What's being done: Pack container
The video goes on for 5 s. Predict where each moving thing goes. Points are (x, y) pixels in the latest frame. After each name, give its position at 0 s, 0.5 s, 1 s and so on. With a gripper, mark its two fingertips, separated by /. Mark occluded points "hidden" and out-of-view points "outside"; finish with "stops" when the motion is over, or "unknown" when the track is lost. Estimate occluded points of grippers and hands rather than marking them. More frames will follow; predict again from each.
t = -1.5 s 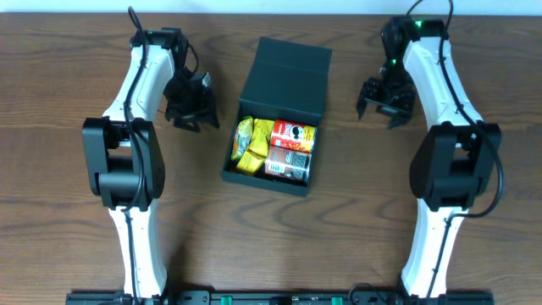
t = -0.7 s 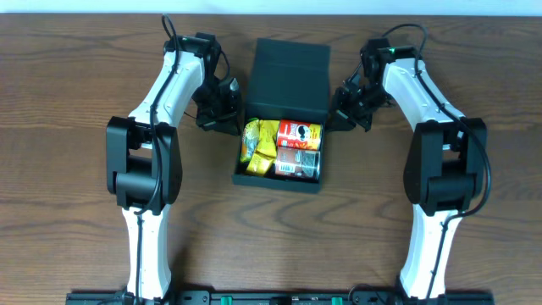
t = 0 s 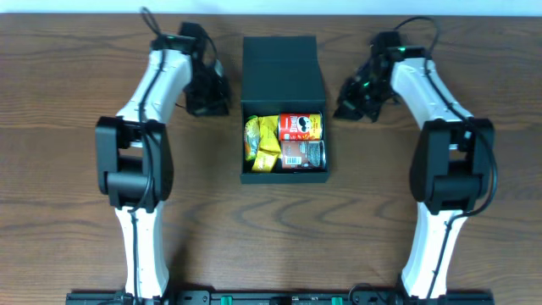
dark green box with hinged lid: (284, 110) (283, 110) (282, 109) (284, 106) (287, 98) (291, 90) (293, 88) (291, 102) (286, 135) stops
green and yellow snack packet: (252, 138) (251, 138) (251, 138) (251, 136) (253, 132) (255, 128) (256, 126) (256, 126) hidden hidden hidden
small yellow snack packet: (265, 161) (265, 161) (265, 161) (265, 159) (265, 156) (266, 152) (266, 150) (266, 150) hidden hidden hidden
left gripper: (229, 112)/(225, 114) (234, 101)/(231, 104) (239, 90)/(237, 93) (243, 75)/(242, 79) (247, 56)/(247, 62) (251, 37)/(251, 44) (254, 27)/(254, 36) (269, 27)/(269, 34) (289, 26)/(287, 31) (253, 30)/(251, 35) (218, 35)/(214, 38)
right gripper: (334, 115)/(337, 118) (328, 103)/(331, 106) (323, 90)/(325, 94) (323, 78)/(325, 83) (330, 65)/(331, 72) (337, 53)/(338, 60) (339, 39)/(340, 47) (333, 18)/(333, 25) (331, 10)/(331, 15) (352, 21)/(354, 26) (373, 32)/(377, 37)

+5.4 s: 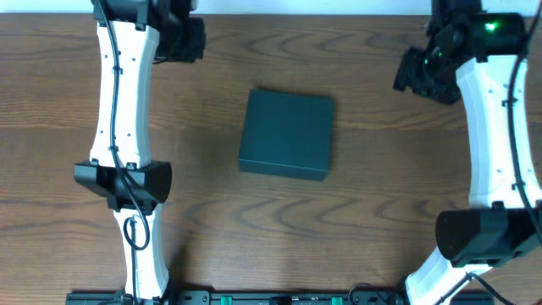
dark green box with hinged lid: (286, 135) (286, 135) (286, 135) (286, 135) (286, 132) (287, 125) (288, 118) stops
left gripper: (200, 56)/(195, 59) (199, 109)/(194, 112) (197, 127)/(194, 130) (219, 120)/(217, 123) (238, 114)/(237, 117) (242, 105)/(241, 108) (245, 95)/(244, 99) (246, 91)/(246, 95) (215, 91)/(215, 95) (138, 93)/(137, 97) (151, 97)/(149, 101)
right gripper: (394, 85)/(398, 90) (379, 125)/(383, 129) (362, 136)/(365, 140) (349, 125)/(351, 129) (338, 119)/(339, 122) (335, 107)/(336, 110) (332, 95)/(333, 98) (331, 89)/(332, 93) (353, 94)/(354, 97) (410, 106)/(412, 109) (406, 106)/(408, 110)

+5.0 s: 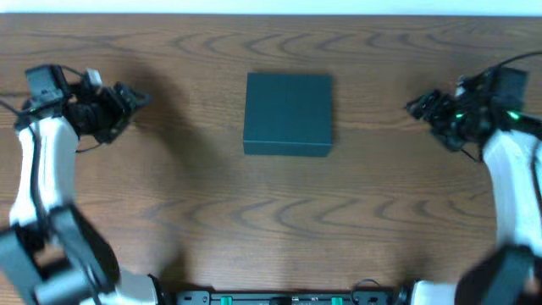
left gripper: (151, 97)/(149, 101) (167, 140)/(172, 168) (167, 203)/(170, 242) (162, 259)/(106, 259) (173, 219)/(117, 218) (169, 195)/(118, 205) (163, 174)/(117, 195) (155, 170)/(107, 197) (146, 165)/(97, 198) (135, 164)/(96, 191) (116, 168)/(73, 207)
right gripper: (406, 106)/(408, 110) (430, 146)/(426, 174) (419, 204)/(418, 243) (400, 259)/(462, 258) (399, 231)/(463, 225) (396, 206)/(451, 207) (390, 187)/(439, 193) (376, 190)/(423, 190) (362, 193)/(407, 188) (362, 191)/(408, 185) (364, 189)/(410, 183)

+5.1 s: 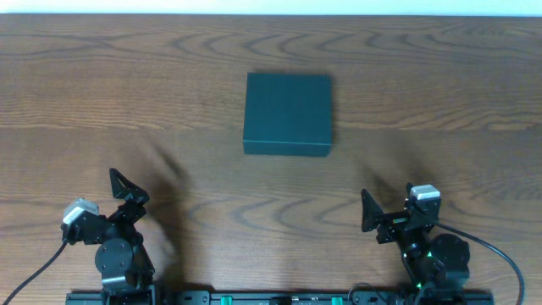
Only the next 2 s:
left gripper: (112, 169)/(68, 212) (131, 168)/(86, 197) (150, 167)/(104, 183) (158, 167)/(112, 177) (159, 167)/(113, 177)

